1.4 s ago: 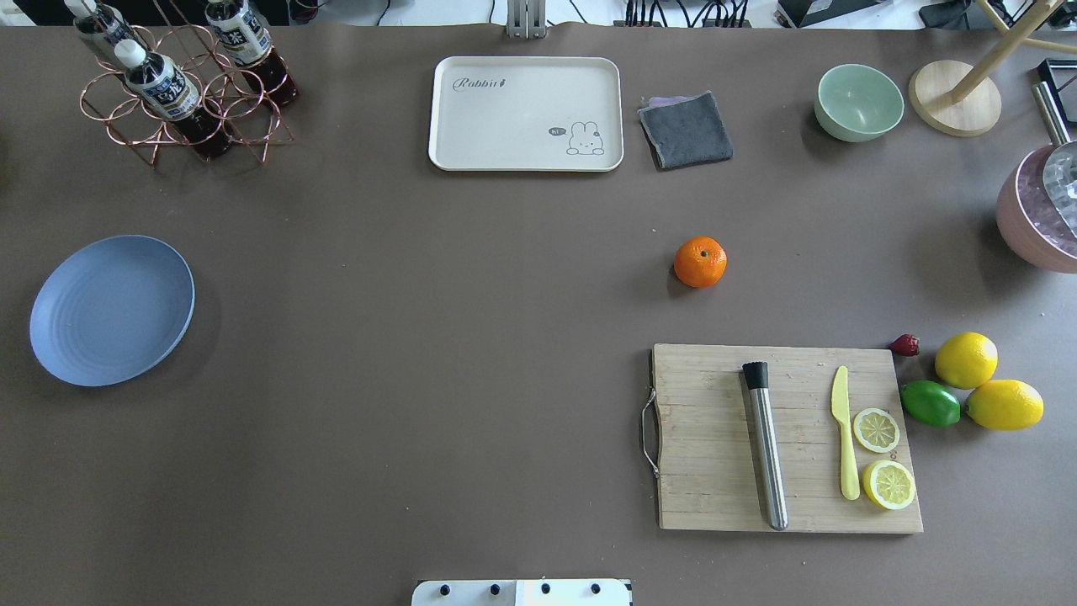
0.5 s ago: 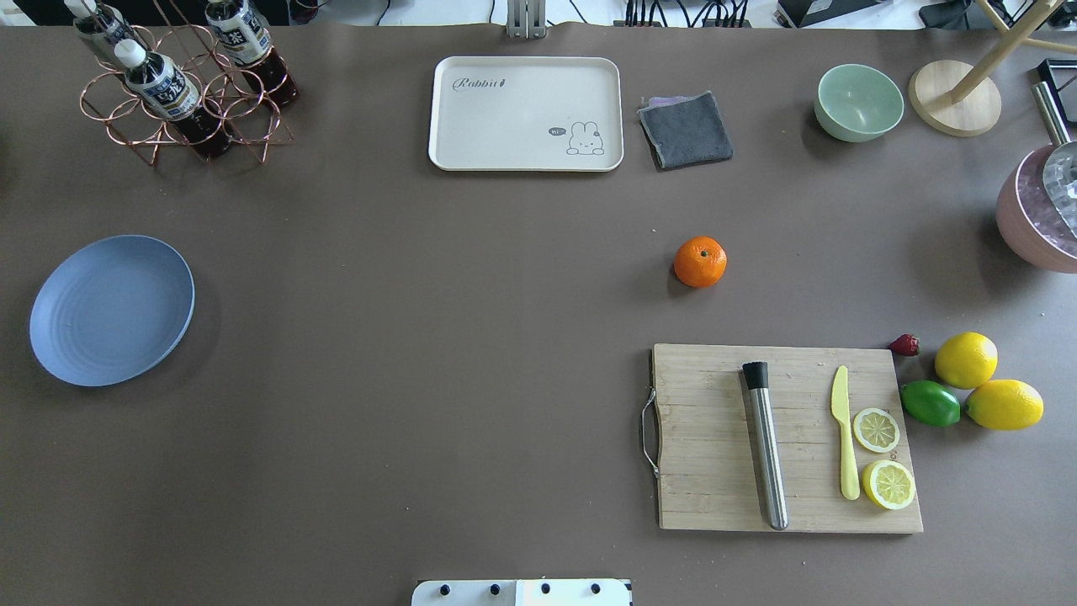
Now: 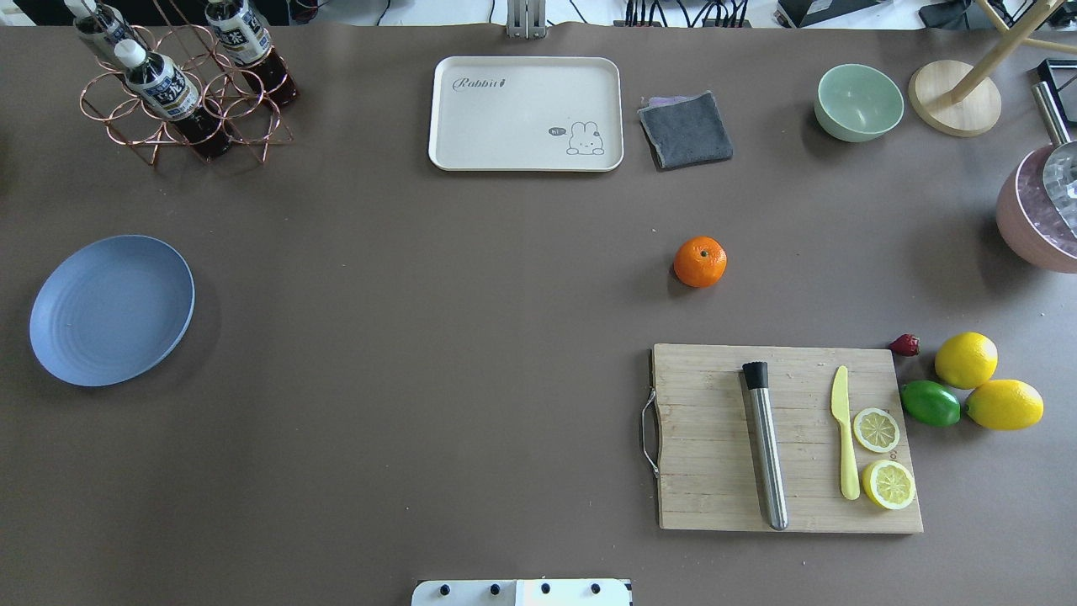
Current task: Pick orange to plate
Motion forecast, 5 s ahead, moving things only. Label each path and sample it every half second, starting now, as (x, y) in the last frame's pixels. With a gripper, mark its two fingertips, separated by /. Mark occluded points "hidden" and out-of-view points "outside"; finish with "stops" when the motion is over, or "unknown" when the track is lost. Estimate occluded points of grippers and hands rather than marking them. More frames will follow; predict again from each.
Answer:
blue plate: (111, 310) (111, 310) (111, 310) (111, 310) (111, 310) (111, 310) (116, 308) (137, 300) (244, 267) (440, 286) (520, 341)
robot's left gripper: outside outside outside outside outside/(47, 273) (48, 283)/(93, 286) (75, 293)/(99, 294) (97, 289)/(102, 290) (201, 270)/(203, 269) (369, 299)/(372, 298) (462, 367)/(465, 366)
robot's right gripper: outside outside outside outside outside outside outside outside (947, 202)/(1006, 199) (787, 218)/(847, 220) (710, 242)/(770, 242)

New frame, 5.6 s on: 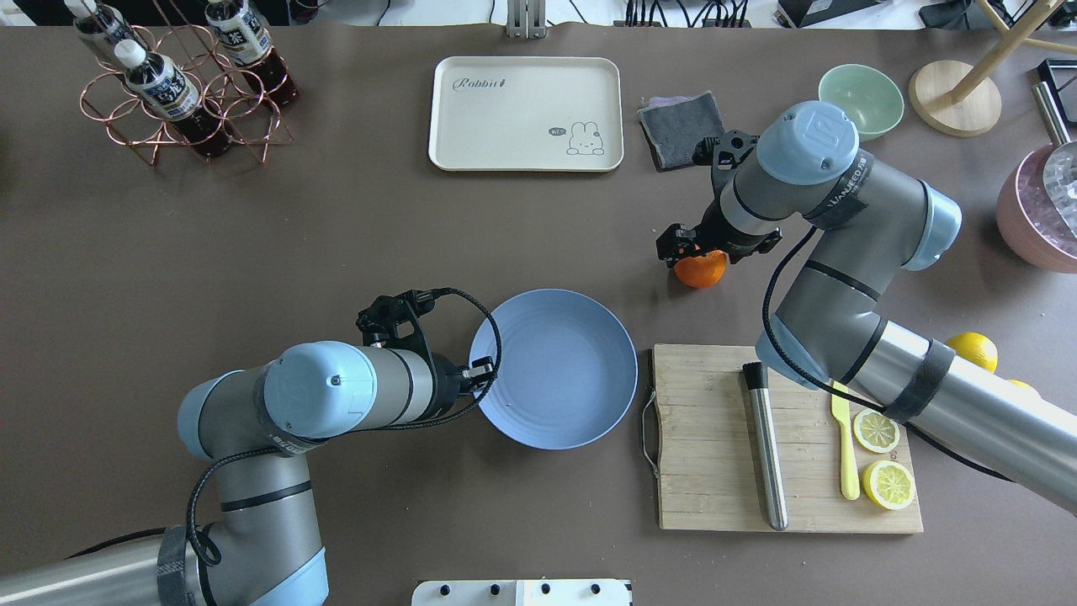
orange: (700, 261) (700, 261) (664, 254) (600, 297) (560, 349) (543, 379) stops
robot's left gripper: (480, 387)/(483, 386) (470, 389)/(487, 383) (429, 366)/(469, 353) (319, 306)/(364, 296) (281, 285)/(328, 277) (279, 284)/(327, 276) (247, 276)/(298, 270) (34, 201)/(87, 210) outside outside outside
robot's right gripper: (676, 259)/(734, 256) (679, 262)/(733, 259) (653, 253)/(699, 253) (572, 292)/(620, 299) (530, 360)/(578, 365) (524, 375)/(574, 380) (573, 324)/(636, 331) (831, 226)/(893, 220) outside outside outside

